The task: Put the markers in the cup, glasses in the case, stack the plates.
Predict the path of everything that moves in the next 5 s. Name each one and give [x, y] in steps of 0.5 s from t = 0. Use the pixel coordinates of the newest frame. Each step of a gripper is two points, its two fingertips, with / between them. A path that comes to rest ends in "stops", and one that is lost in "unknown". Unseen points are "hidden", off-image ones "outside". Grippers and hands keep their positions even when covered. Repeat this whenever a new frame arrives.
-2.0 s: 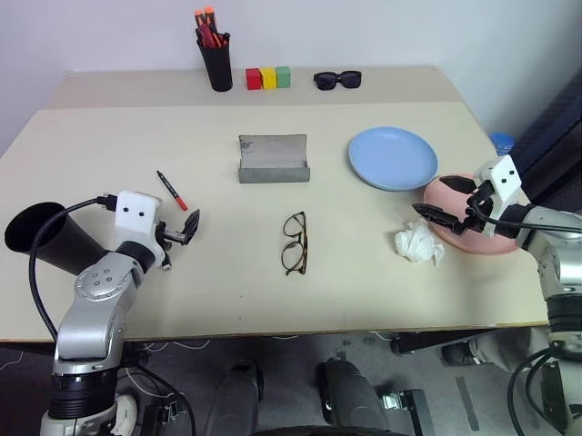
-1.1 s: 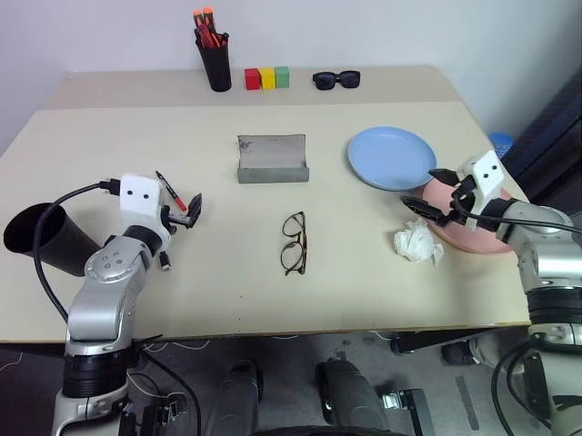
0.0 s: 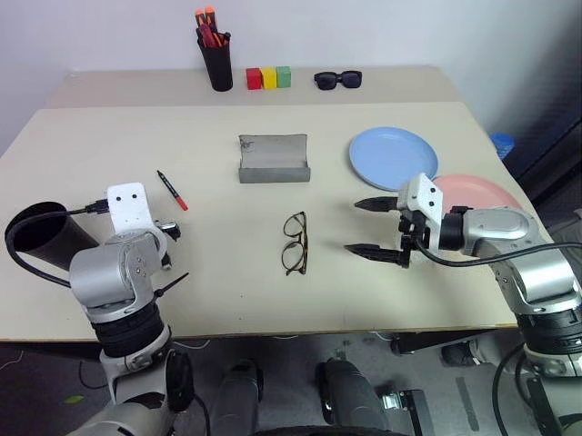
white marker with black cap: [161, 248] hidden [101, 102] hidden hidden hidden hidden hidden hidden hidden hidden
left gripper: [169, 242]/[129, 245] [161, 246]/[152, 250] [110, 111]/[99, 109] [37, 180]/[28, 183] [29, 203]/[19, 207] [24, 175]/[0, 203] [175, 189]/[130, 196] [189, 188]/[154, 196] [139, 184]/[132, 187] [44, 173]/[37, 177] [30, 193]/[23, 197]
right gripper: [344, 246]/[354, 204] [337, 250]/[347, 208] [313, 213]/[330, 174] [276, 237]/[288, 190] [271, 247]/[282, 199] [271, 246]/[283, 201] [270, 241]/[283, 195] [271, 239]/[286, 193] [274, 239]/[291, 196] stops

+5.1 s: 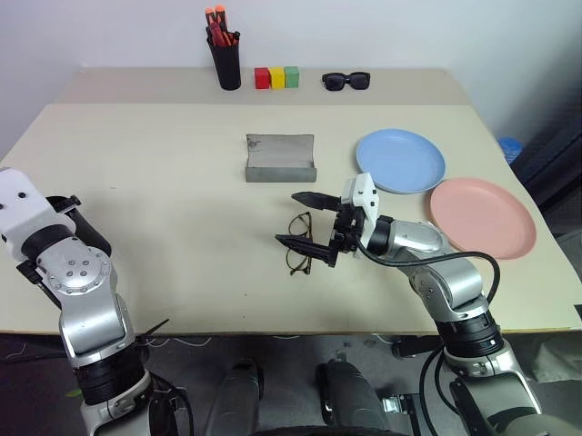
gray glasses case: [274, 159] [274, 159] [274, 159] [274, 159] [274, 159] [256, 161] [246, 178] [240, 223] [240, 223] [237, 223] [231, 223]
left gripper: [31, 198]/[24, 203] [24, 166]/[0, 203] [102, 120]/[44, 142] [264, 171]/[229, 153] [277, 188]/[250, 162] [260, 179]/[255, 172] [240, 199]/[235, 193] [226, 250]/[226, 237] [232, 250]/[230, 219] [243, 269]/[237, 237] [226, 273]/[211, 245]
right gripper: [275, 236]/[291, 195] [275, 235]/[291, 194] [276, 233]/[294, 193] [325, 213]/[348, 178] [349, 222]/[376, 185] [348, 220]/[376, 184] [338, 231]/[361, 192] [317, 240]/[339, 213] [292, 232]/[312, 221] [284, 239]/[288, 235] [292, 238]/[295, 235]

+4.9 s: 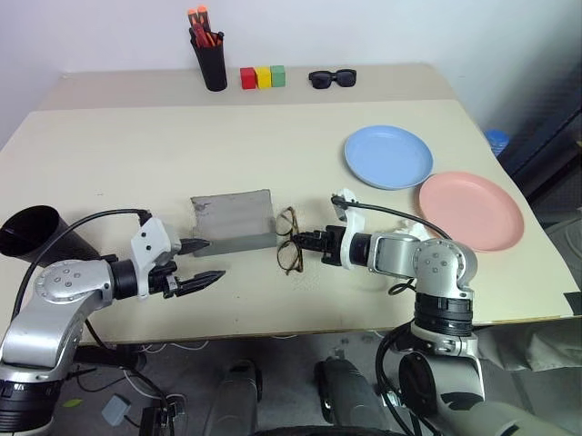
gray glasses case: [234, 223] [219, 224] [219, 224] [217, 225] [213, 226] [212, 227] [216, 230] [220, 228] [220, 228] [221, 229] [216, 251]
tortoiseshell eyeglasses: [290, 241] [285, 243] [285, 243] [284, 243] [268, 228] [232, 193] [218, 224] [220, 235] [220, 235] [220, 235] hidden
left gripper: [226, 272]/[212, 243] [223, 279]/[206, 253] [222, 286]/[203, 261] [223, 286]/[203, 262] [220, 284]/[198, 262] [212, 283]/[187, 264] [203, 286]/[176, 267] [206, 272]/[180, 253] [212, 233]/[194, 221] [220, 199]/[215, 194] [212, 227]/[208, 222]
right gripper: [291, 239]/[294, 236] [298, 235]/[301, 233] [283, 235]/[287, 232] [274, 236]/[277, 233] [263, 223]/[265, 220] [228, 193]/[231, 189] [212, 225]/[215, 220] [210, 223]/[216, 204] [252, 209]/[261, 187] [303, 218]/[315, 193] [317, 210]/[330, 186]

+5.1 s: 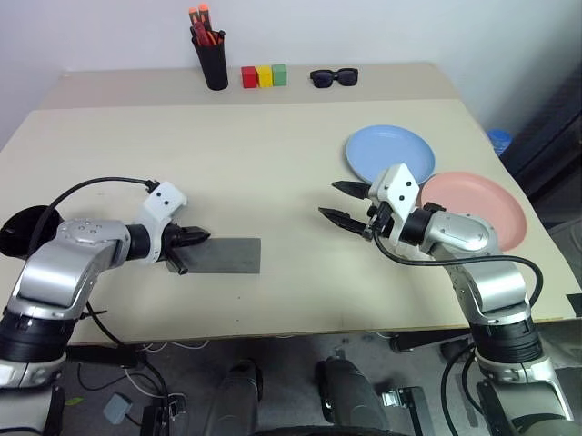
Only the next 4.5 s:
blue plate: [393, 159] [393, 159] [392, 144] [451, 160] [488, 185] [485, 199] [482, 210] stops
crumpled white tissue: [418, 243] [418, 243] [418, 243] [418, 243] [418, 243] [418, 243] [417, 240] [436, 227] [454, 215] [466, 207]
left gripper: [210, 235]/[206, 231] [234, 234]/[230, 230] [252, 229]/[248, 225] [268, 228]/[265, 224] [282, 233]/[278, 230] [290, 239]/[287, 235] [296, 243]/[294, 239] [268, 228]/[265, 224] [241, 212]/[236, 210] [195, 210]/[190, 207]
right gripper: [318, 208]/[331, 183] [363, 195]/[373, 178] [388, 182]/[396, 169] [436, 199]/[443, 188] [453, 226]/[464, 211] [430, 246]/[446, 223] [414, 255]/[426, 235] [409, 232]/[426, 209] [405, 209]/[426, 183] [384, 194]/[407, 167]

